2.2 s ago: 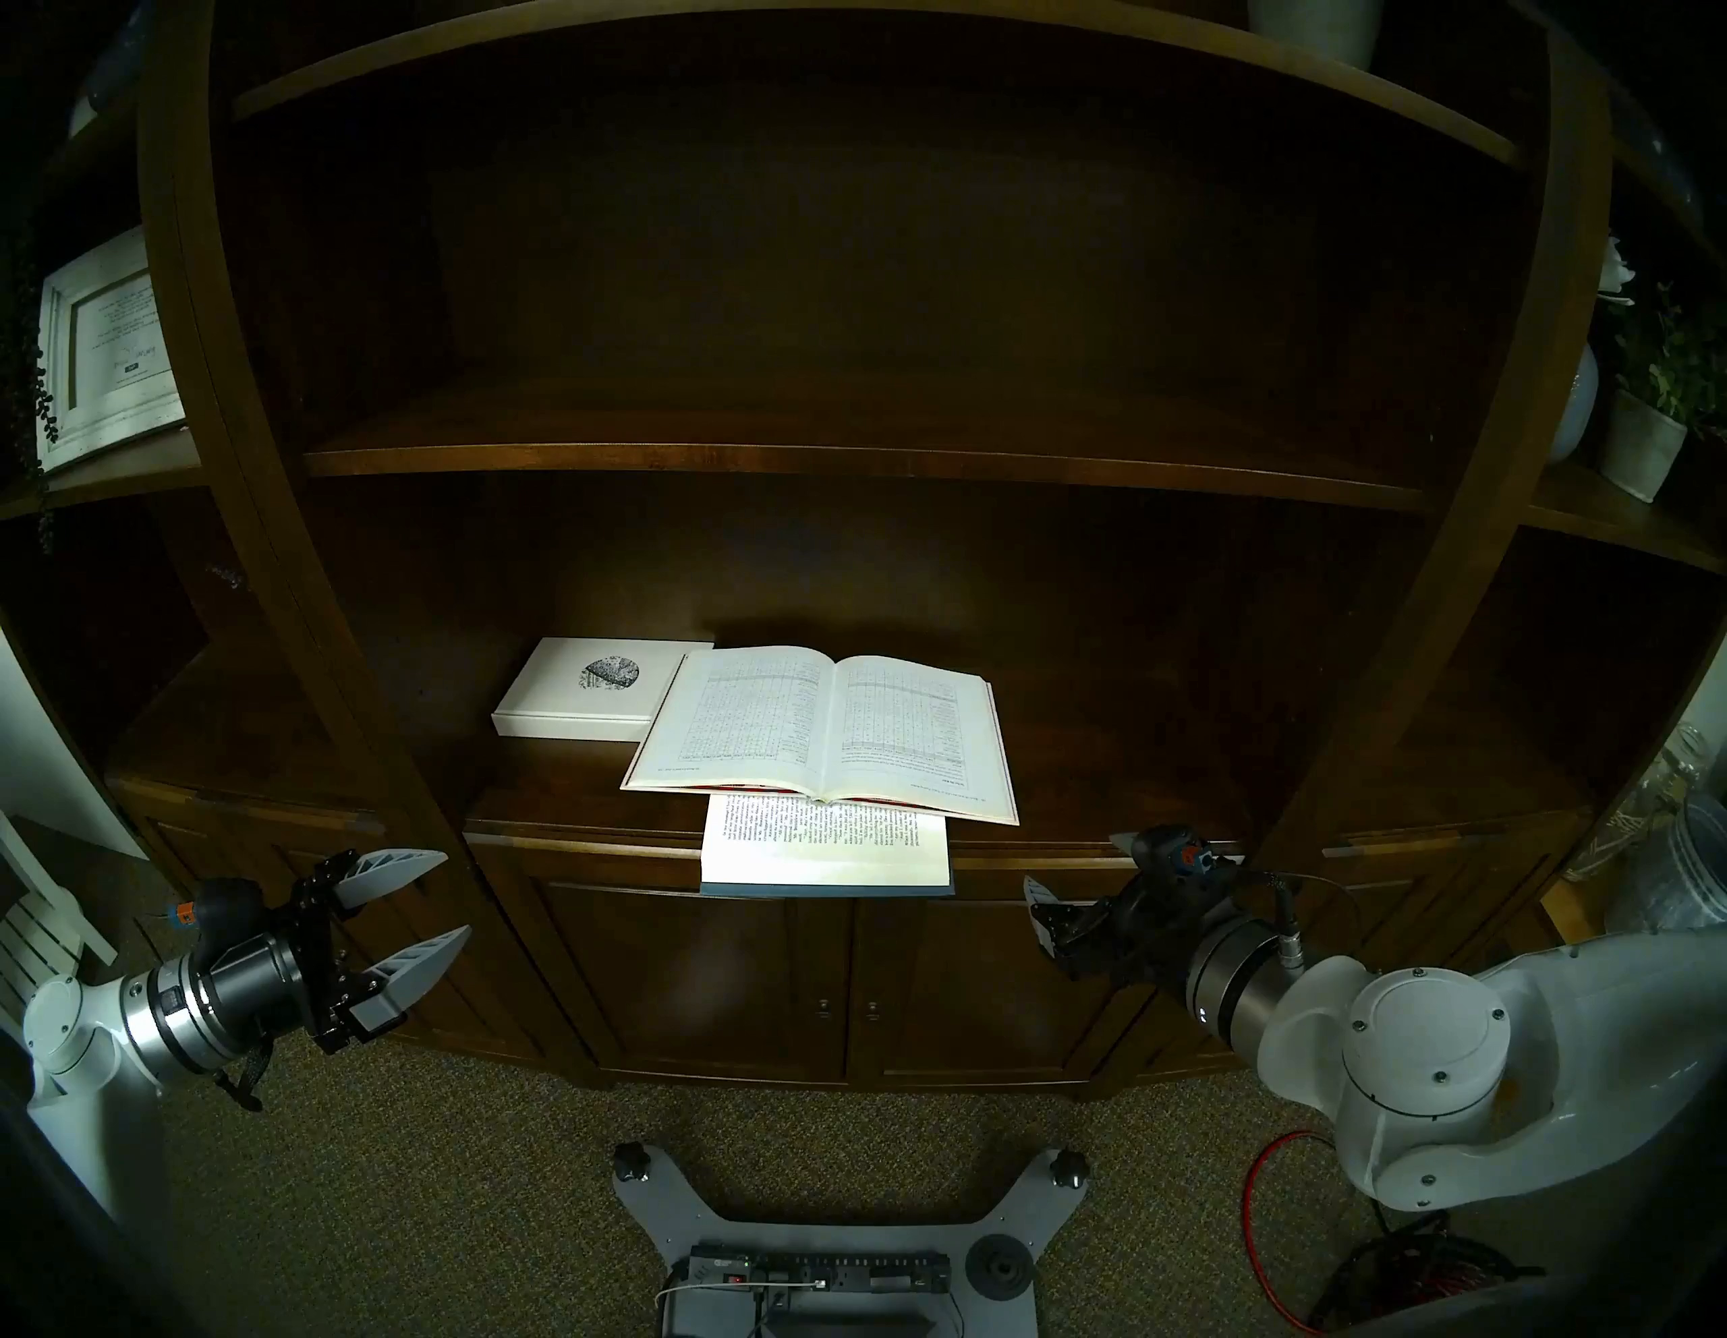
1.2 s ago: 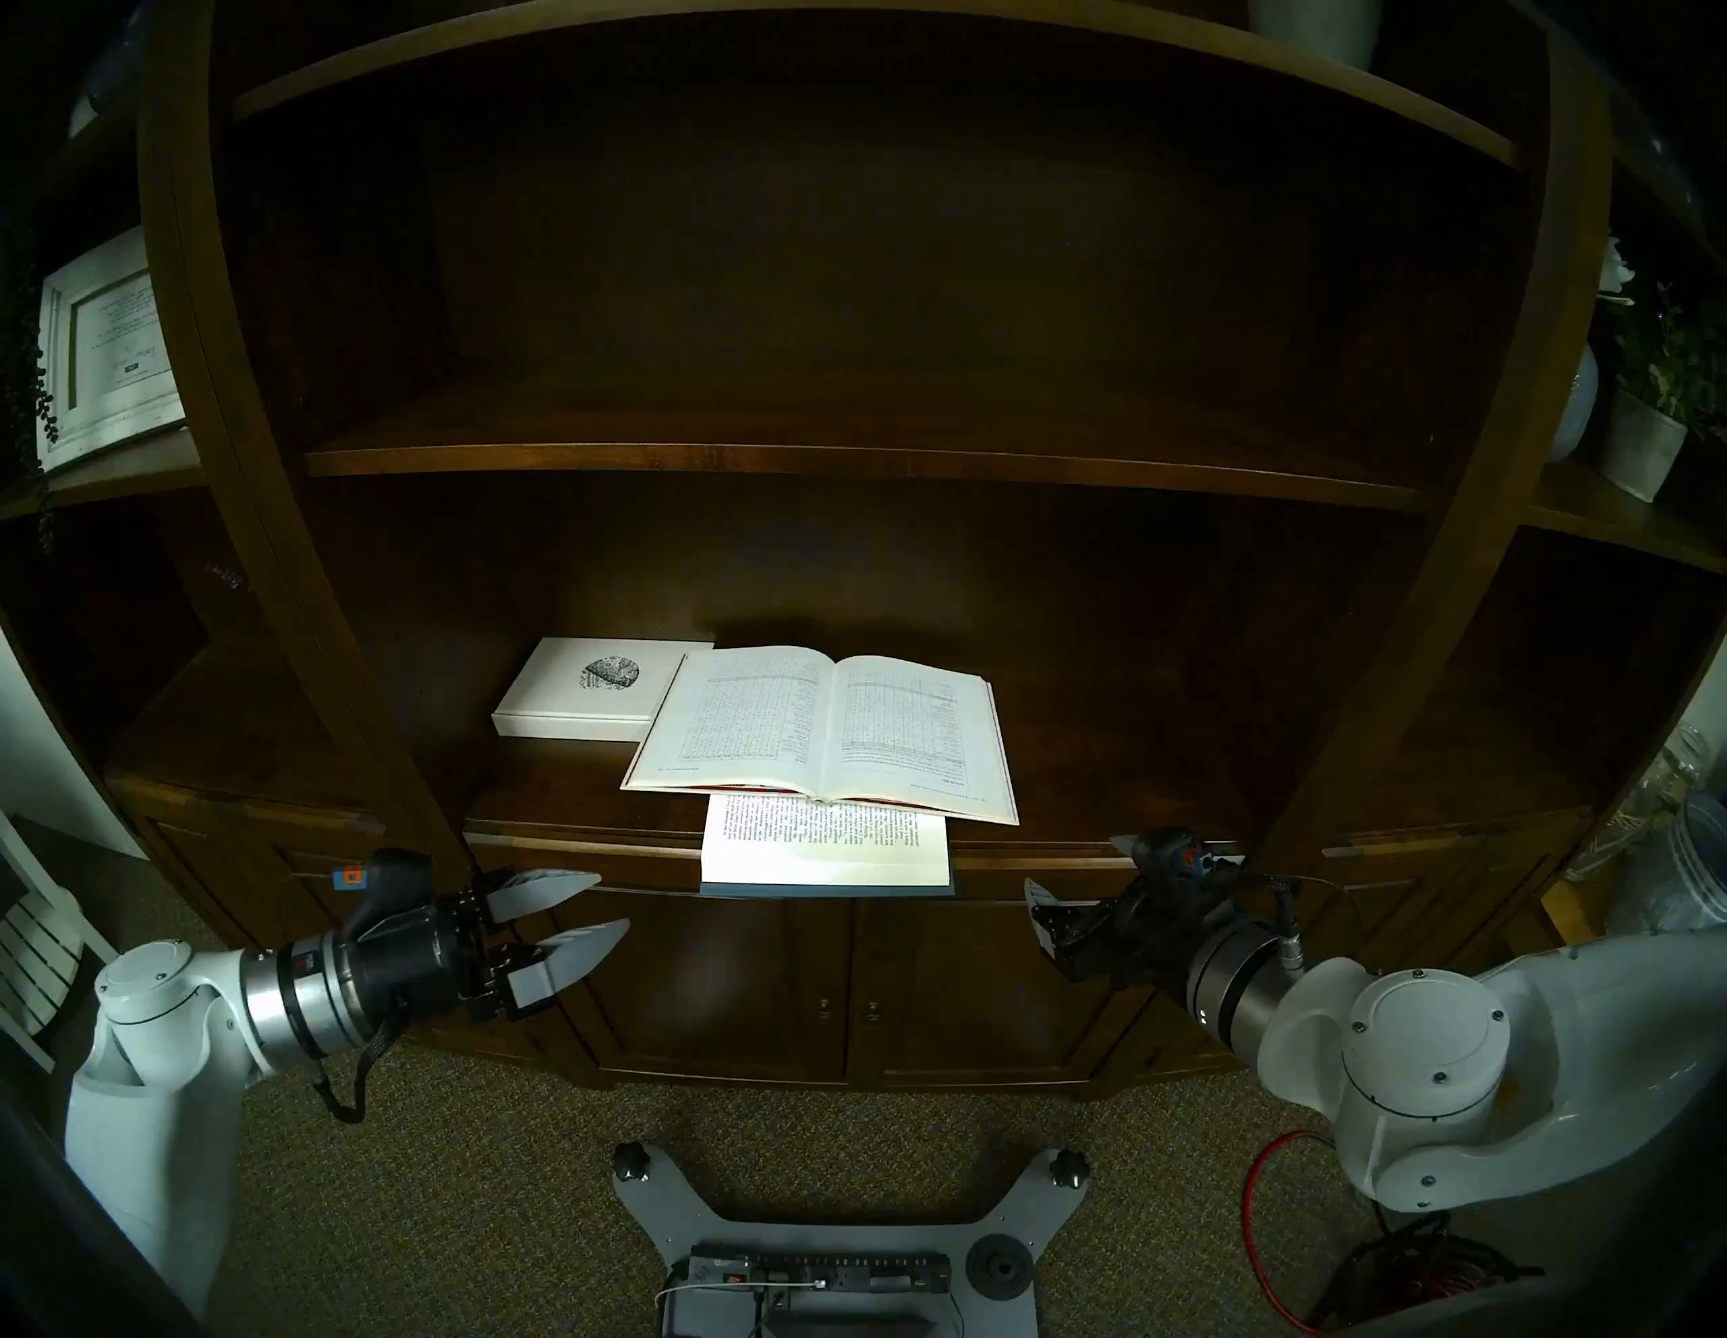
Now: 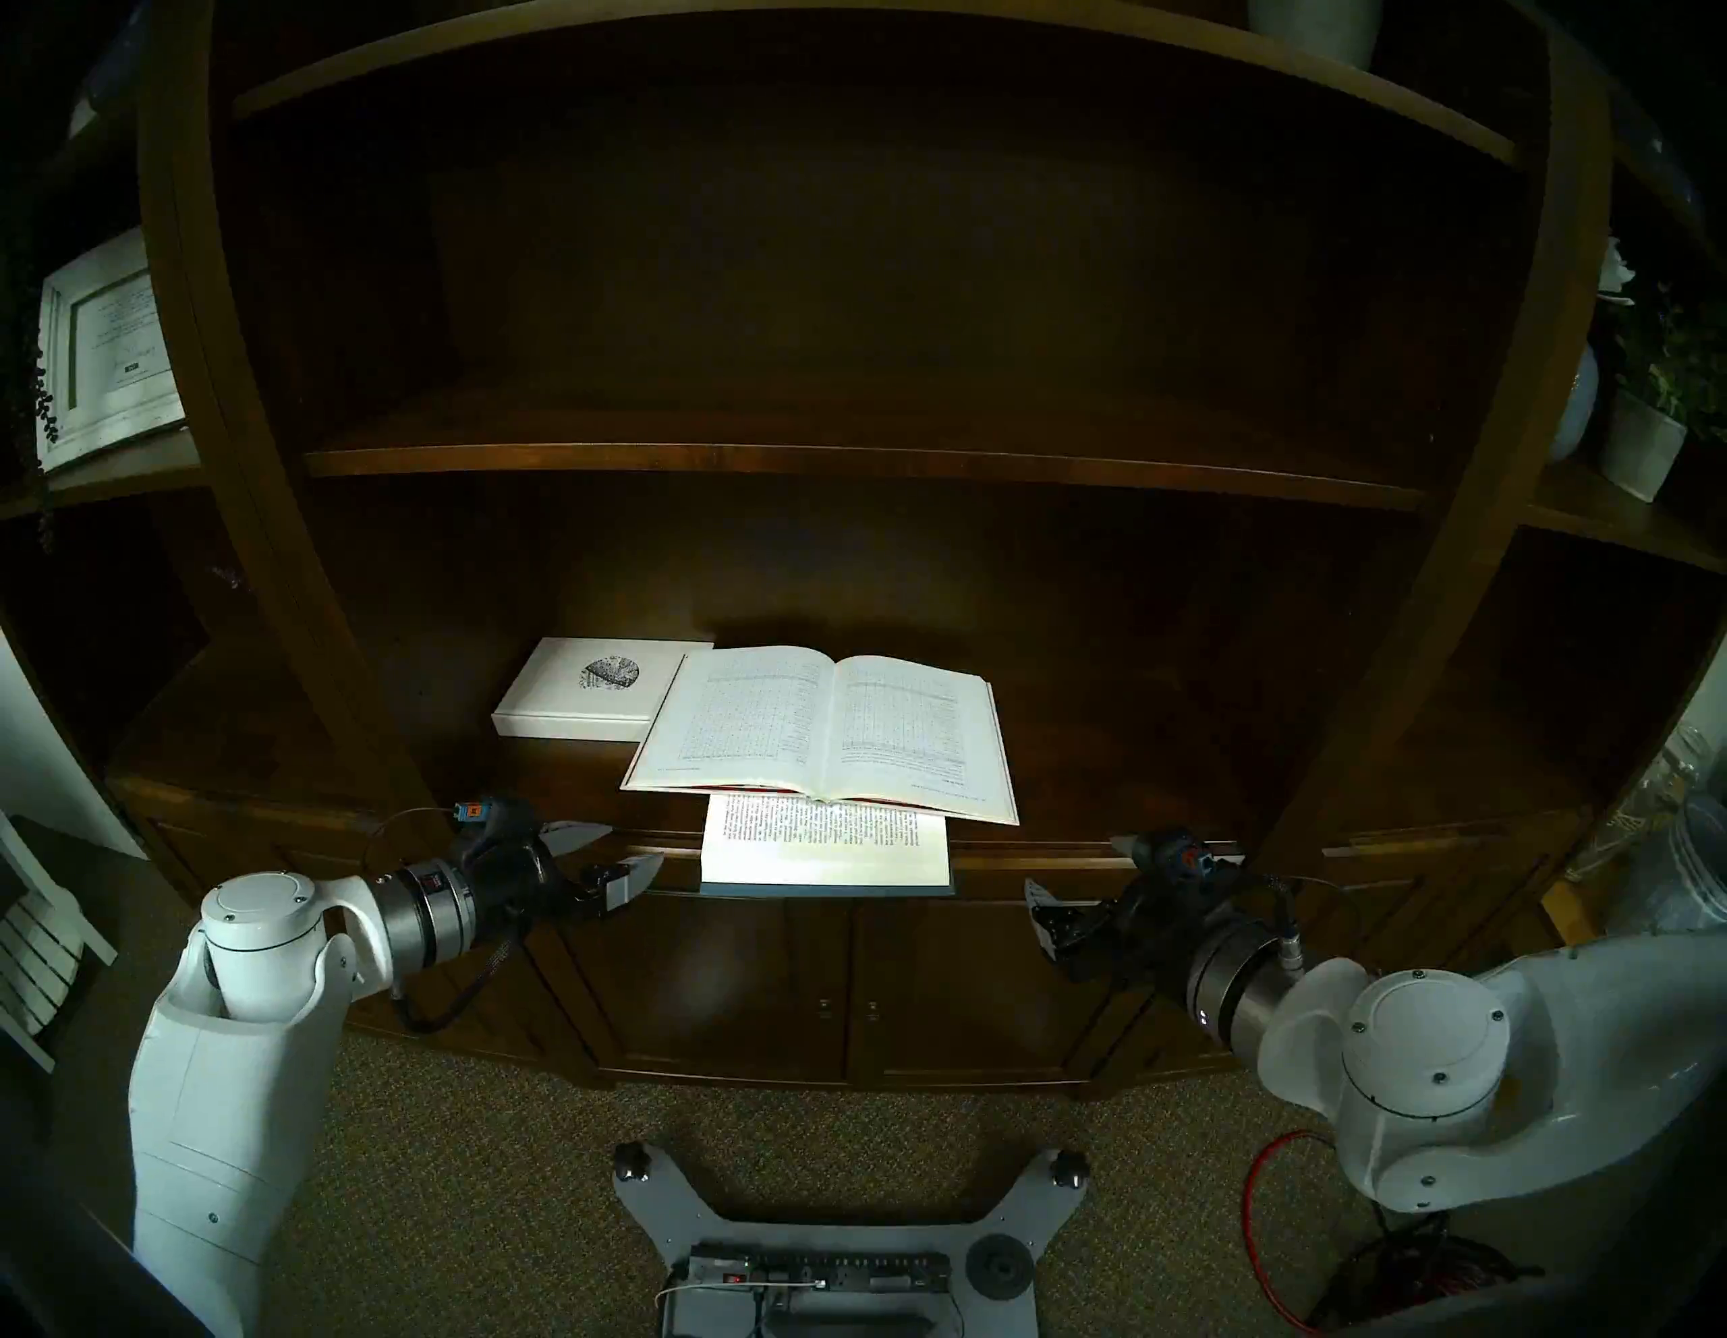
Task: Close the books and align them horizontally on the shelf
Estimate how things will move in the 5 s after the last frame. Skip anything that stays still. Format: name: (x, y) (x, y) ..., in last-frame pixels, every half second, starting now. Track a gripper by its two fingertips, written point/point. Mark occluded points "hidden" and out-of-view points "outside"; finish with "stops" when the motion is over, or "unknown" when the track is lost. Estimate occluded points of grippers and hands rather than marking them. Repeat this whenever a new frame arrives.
white book with pale blue spine: (823, 734) (823, 734) (823, 734) (823, 734) (823, 734) (823, 734) (823, 734) (823, 734) (825, 729) (834, 707) (888, 709)
robot's left gripper: (569, 838)/(620, 866) (577, 805)/(629, 835) (581, 803)/(636, 835) (588, 783)/(644, 814) (595, 718)/(653, 752) (573, 765)/(632, 804) (576, 825)/(633, 862) (592, 791)/(650, 823) (609, 760)/(667, 790) (617, 703)/(677, 737) (686, 670)/(750, 709)

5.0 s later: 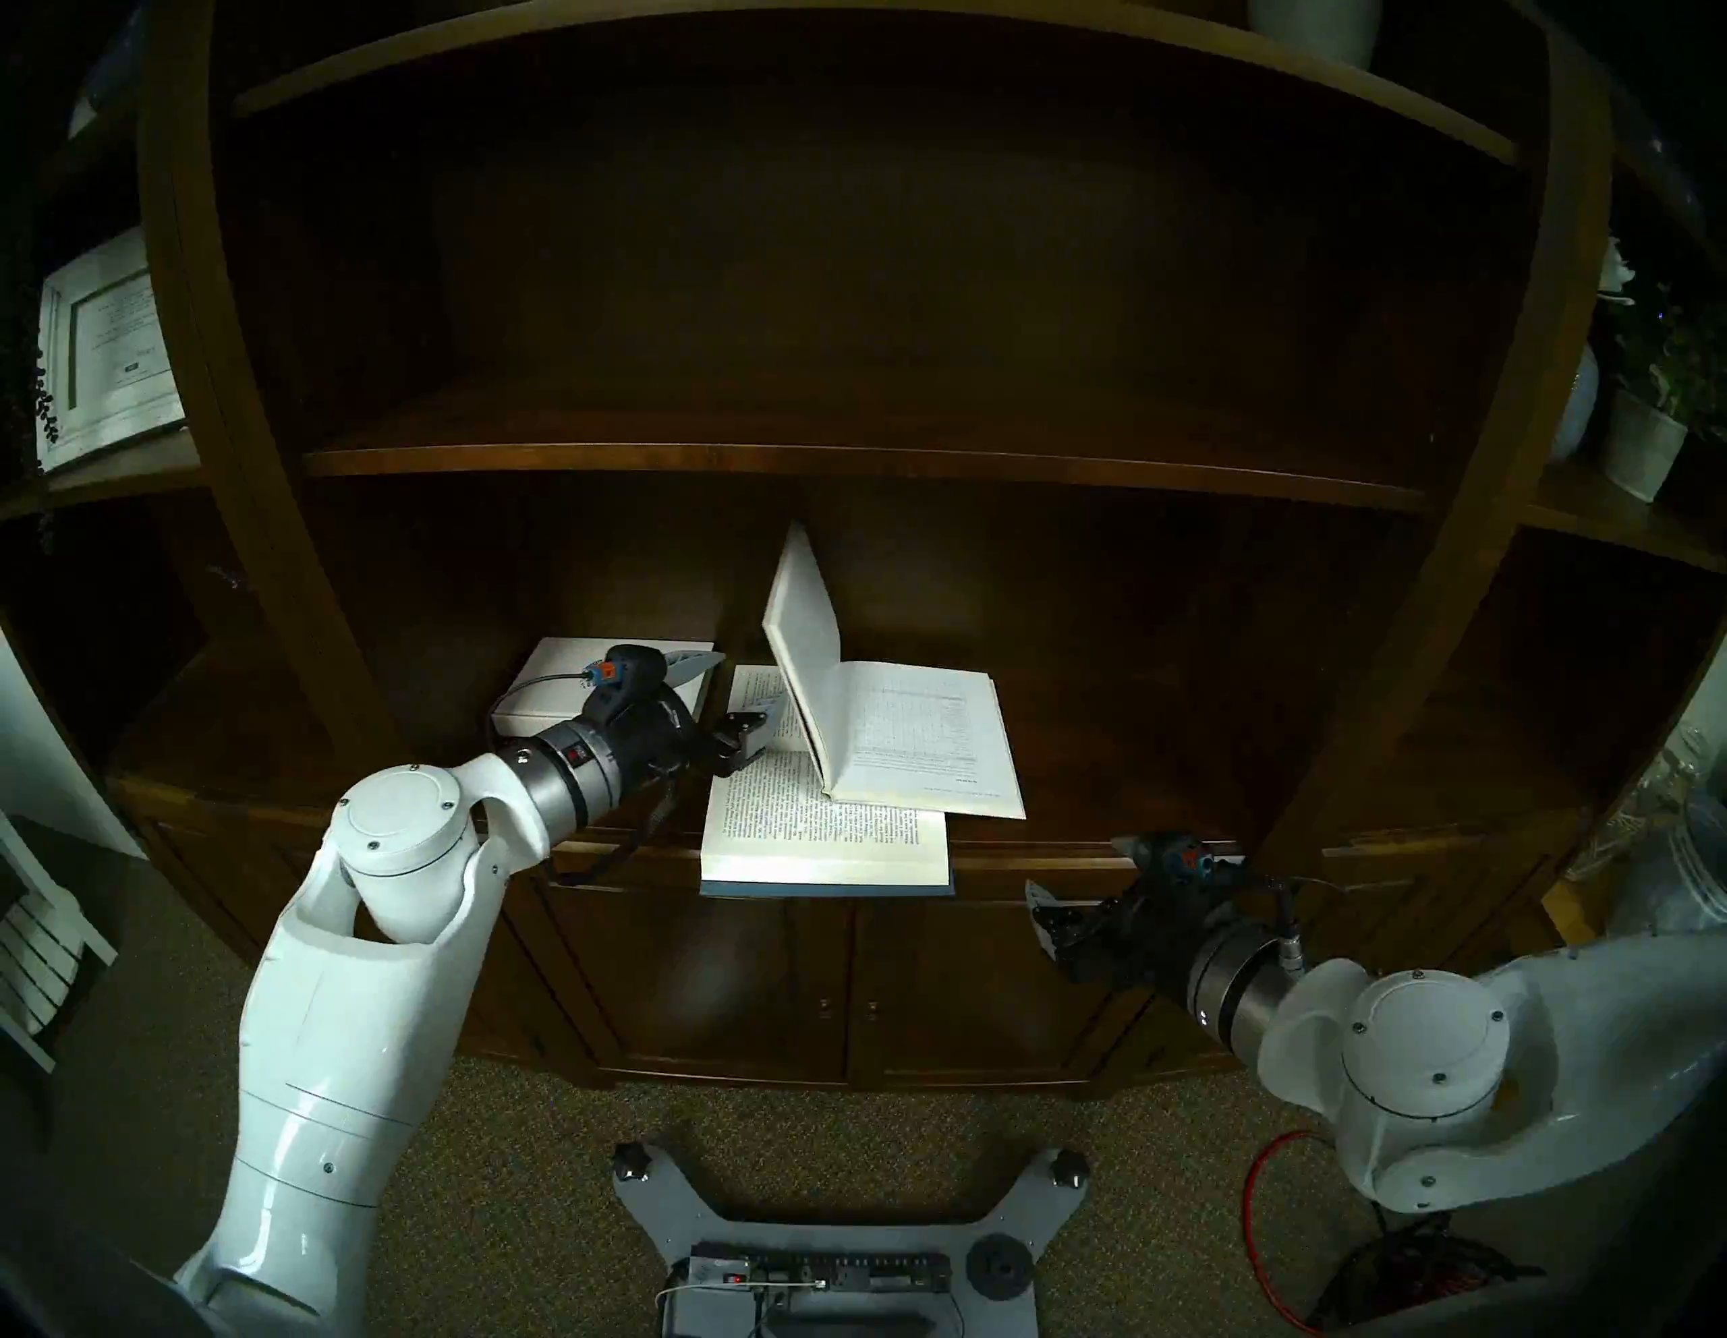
white book with pale blue spine: (888, 709) (926, 731) (942, 740) stops
robot's left gripper: (686, 670)/(750, 709) (727, 646)/(794, 684) (589, 649)/(648, 675) (537, 707)/(578, 741) (528, 744)/(566, 786) stops
robot's right gripper: (1134, 866)/(1052, 906) (1134, 866)/(1052, 906) (1134, 866)/(1052, 906) (1134, 866)/(1052, 906) (1134, 866)/(1052, 906) (1134, 866)/(1052, 906) (1104, 851)/(1022, 895) (1004, 801)/(926, 852) (941, 753)/(866, 799) (888, 753)/(815, 792) (863, 756)/(790, 793)

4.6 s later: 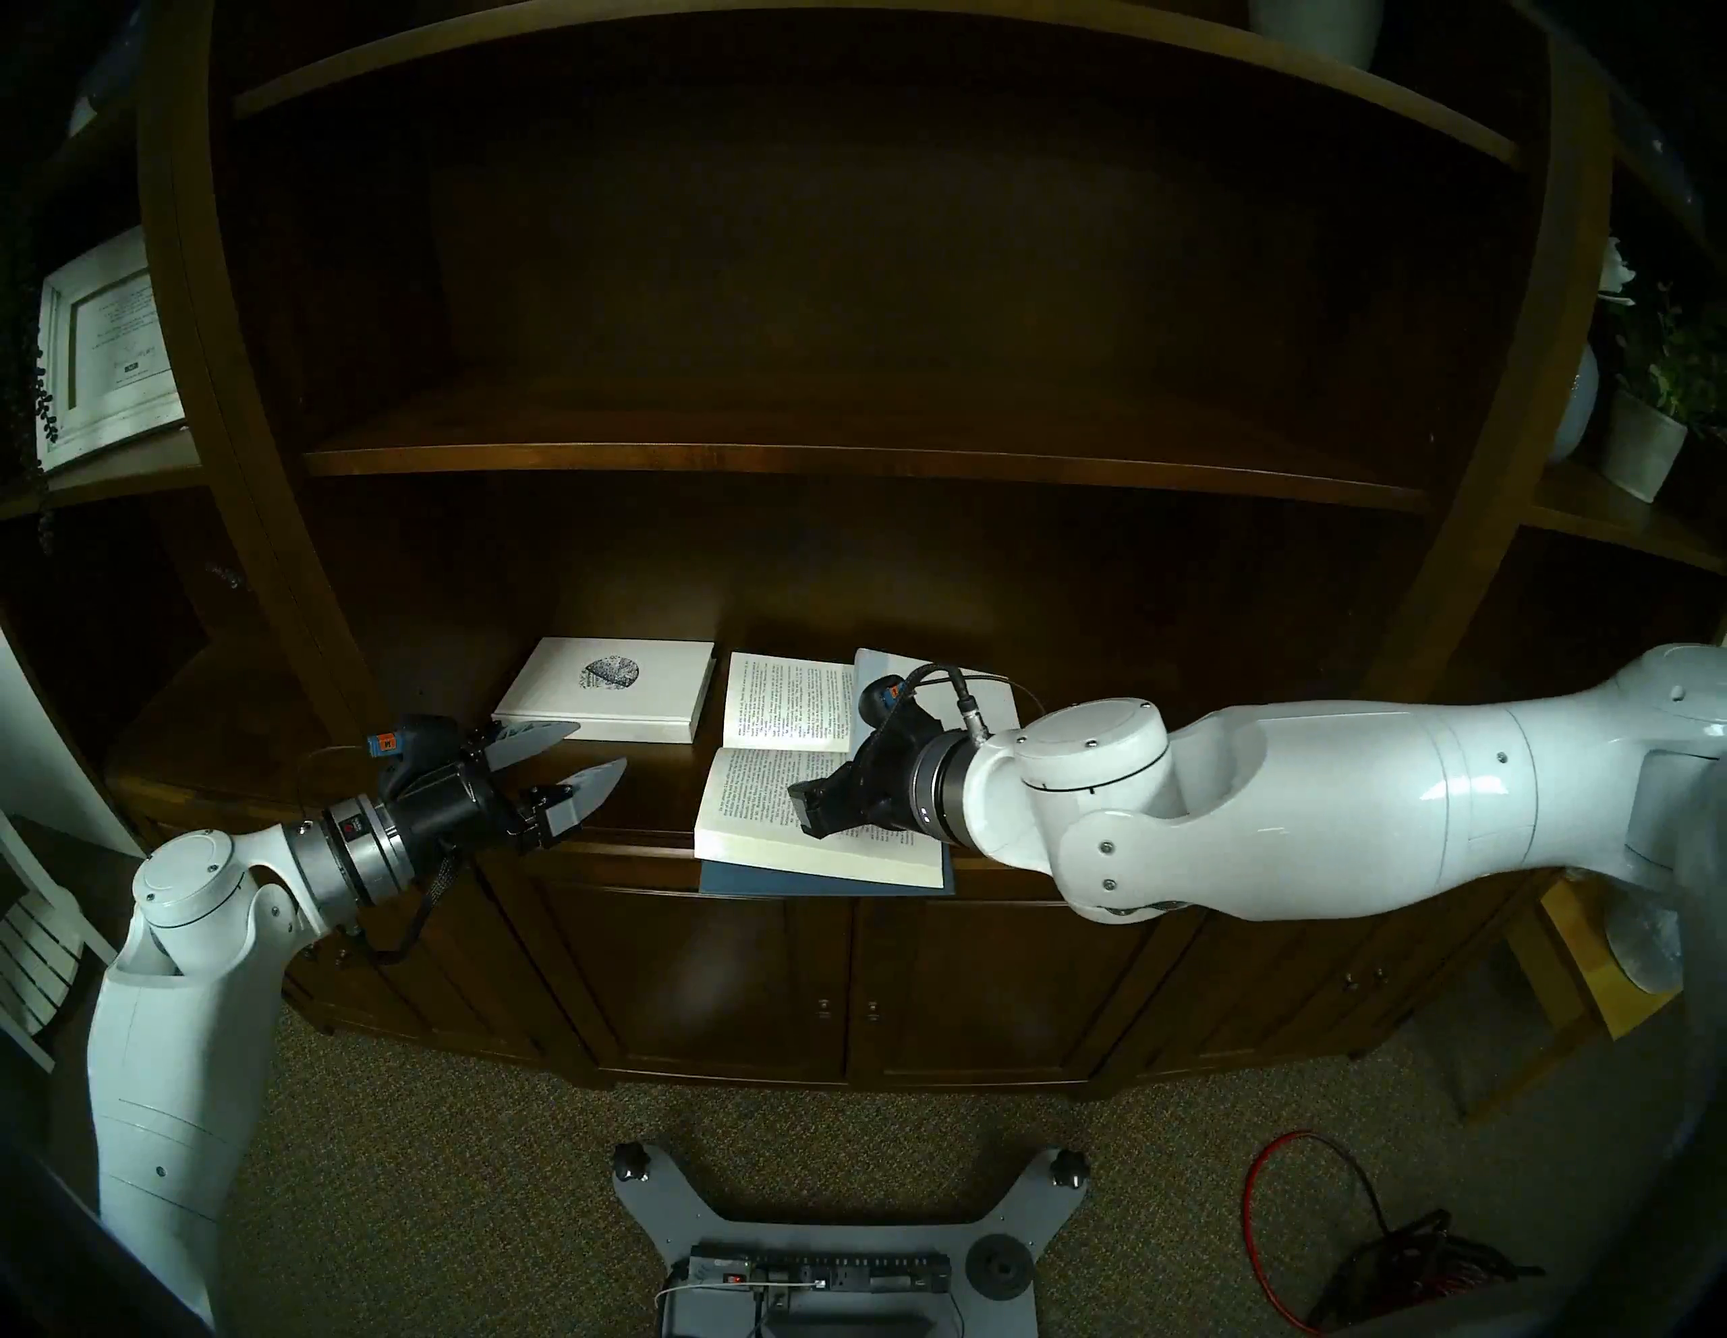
white book with pale blue spine: (942, 742) (942, 742) (942, 742) (942, 742) (942, 742) (942, 742) (948, 740) (952, 739) (959, 739) (973, 743) (994, 746)
robot's right gripper: (881, 755)/(808, 793) (860, 754)/(787, 791) (865, 738)/(791, 775) (900, 767)/(820, 802) (959, 782)/(874, 815) (930, 777)/(846, 810) (924, 752)/(847, 781) (902, 751)/(826, 780) (933, 743)/(859, 775) (950, 766)/(873, 803) (1008, 781)/(929, 818)

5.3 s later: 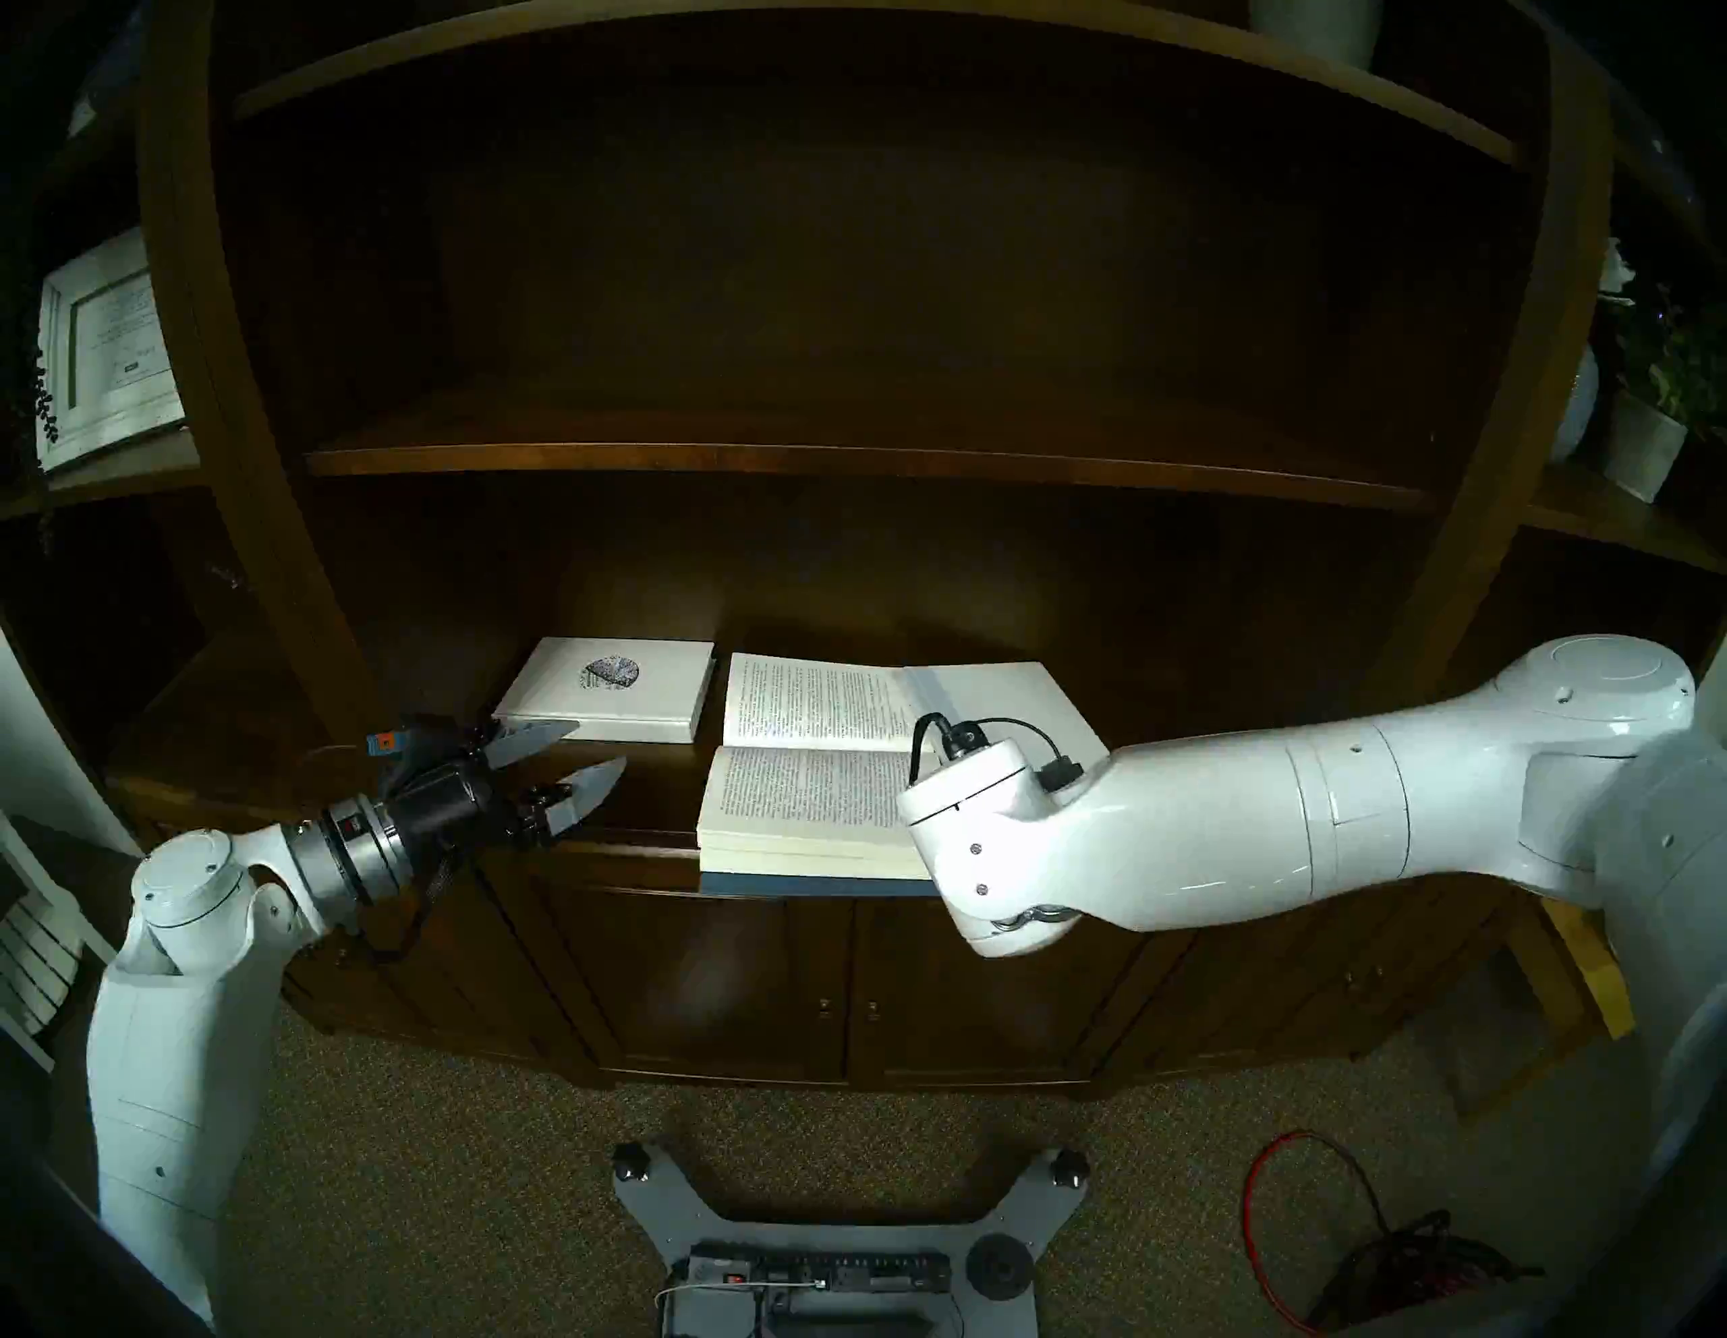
white book with pale blue spine: (1012, 745) (1031, 742) (1036, 742) (1036, 742) (1036, 742) (1036, 742) (1040, 742) (1063, 746) (1092, 753) stops
robot's right gripper: (1036, 791)/(959, 828) (1077, 806)/(1003, 845) (1086, 813)/(1006, 850) (1084, 783)/(994, 817) (1061, 752)/(976, 778) (1033, 756)/(953, 783) (1031, 778)/(954, 807) (1076, 786)/(1001, 818) (1162, 787)/(1083, 819) (1227, 802)/(1143, 832) (1190, 784)/(1103, 809)

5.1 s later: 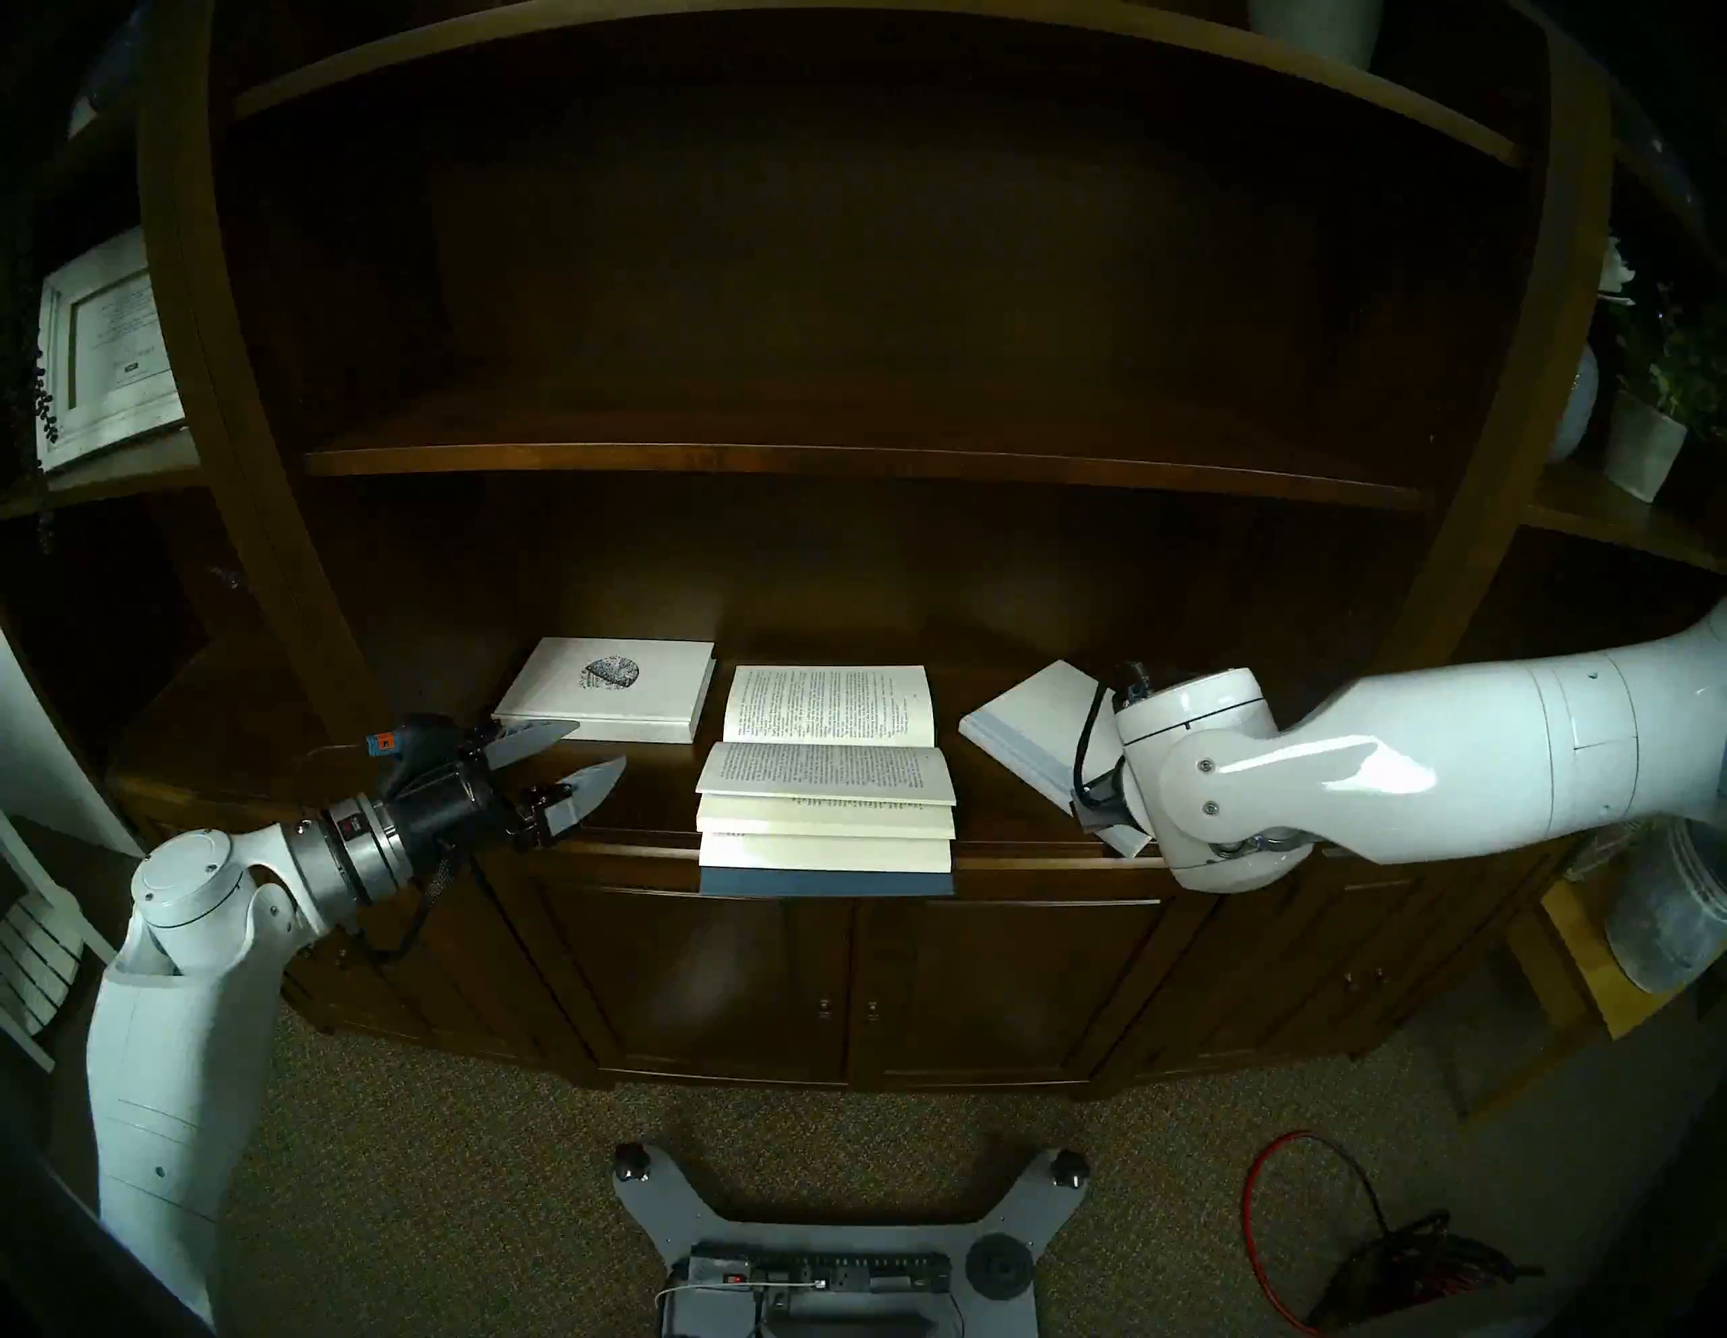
robot's right gripper: (1187, 779)/(1101, 804) (1139, 785)/(1058, 814) (1145, 801)/(1067, 832) (1135, 816)/(1059, 849) (1119, 814)/(1047, 850) (1160, 814)/(1090, 852) (1202, 811)/(1132, 850) (1204, 811)/(1133, 849) (1207, 806)/(1136, 845) (1204, 801)/(1131, 839) (1191, 757)/(1118, 795)

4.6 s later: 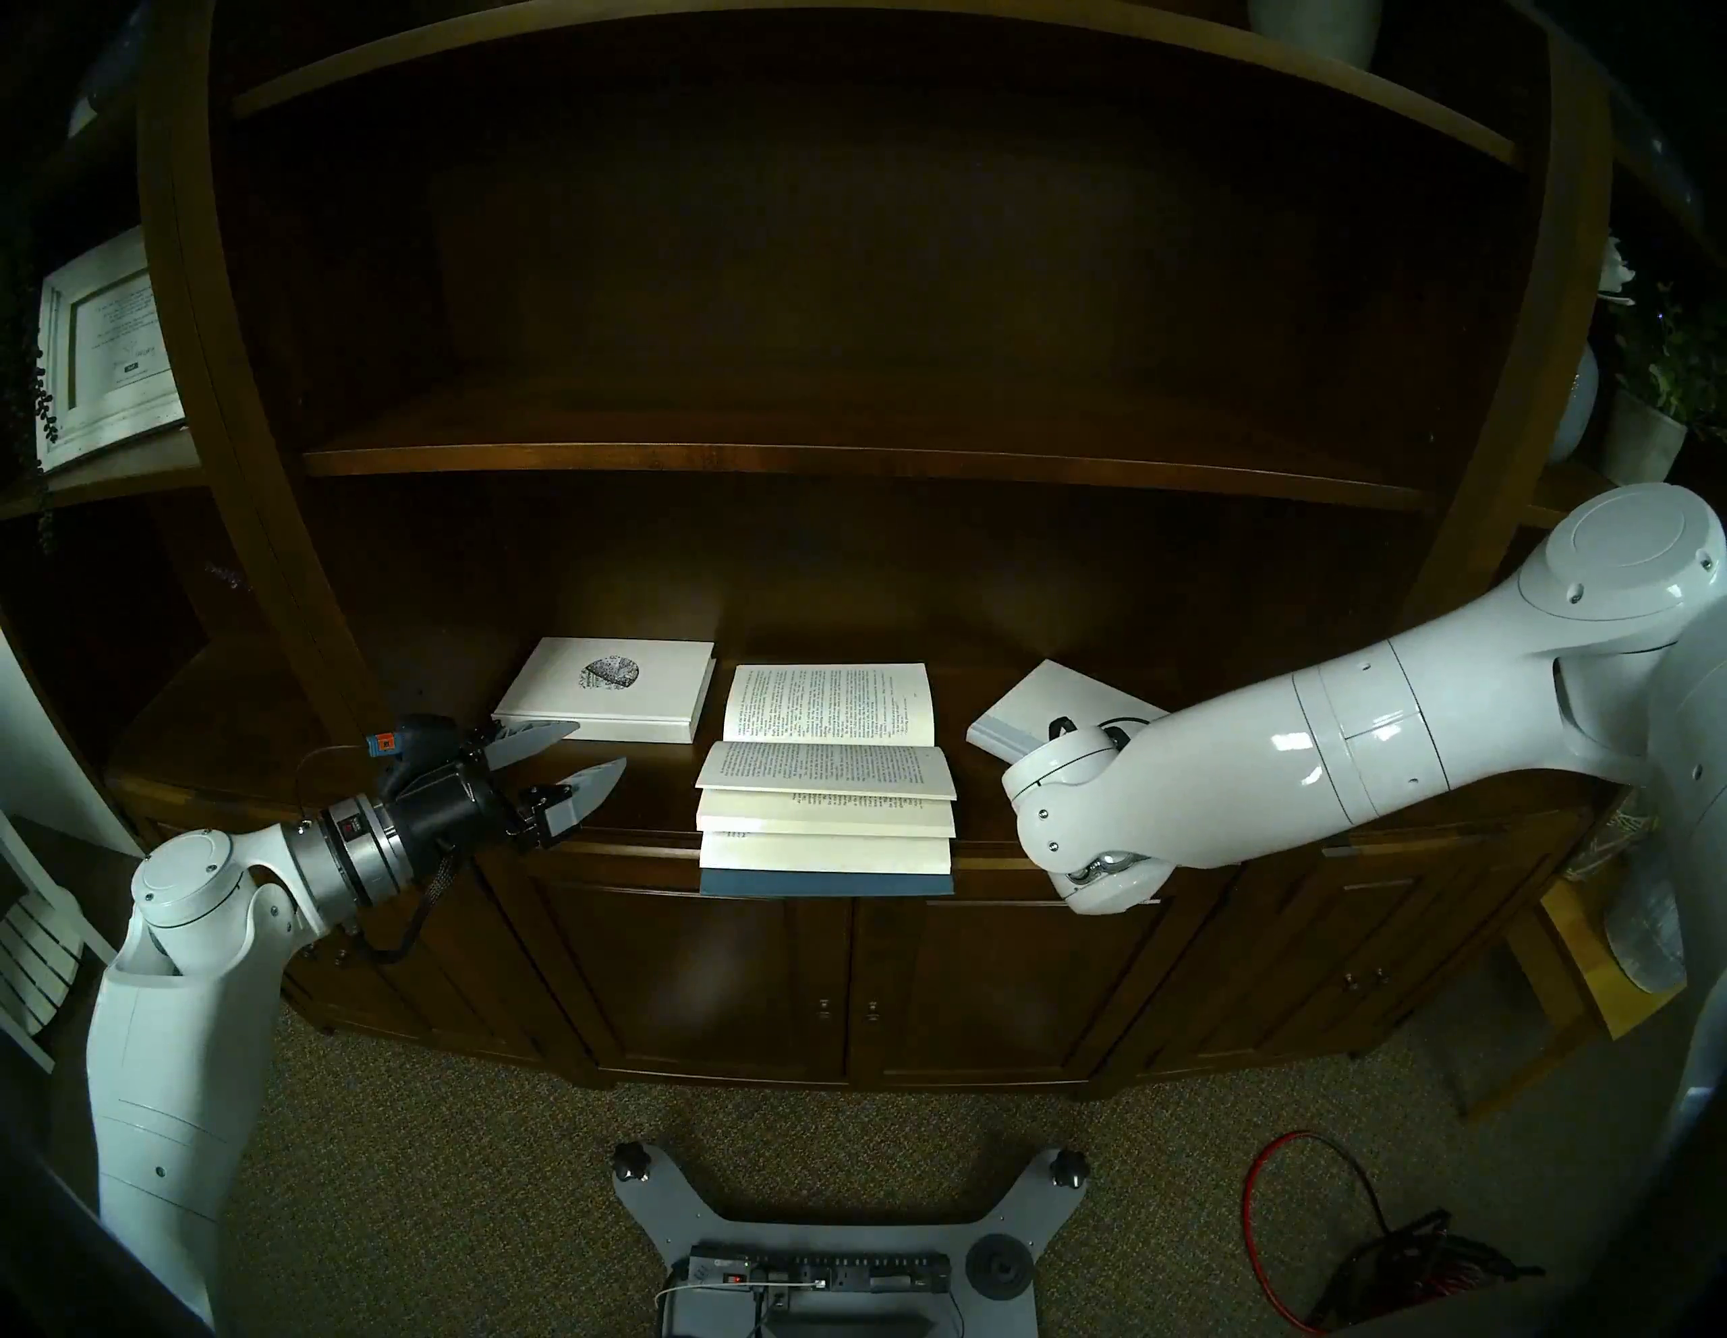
robot's right gripper: (1202, 794)/(1129, 832) (1192, 753)/(1119, 792) (1219, 741)/(1150, 784) (1242, 733)/(1179, 781) (1194, 764)/(1130, 816) (1224, 776)/(1152, 828) (1185, 805)/(1102, 854) (1157, 836)/(1062, 861) (1127, 851)/(1033, 848) (1131, 875)/(1044, 866) (1131, 853)/(1047, 846)

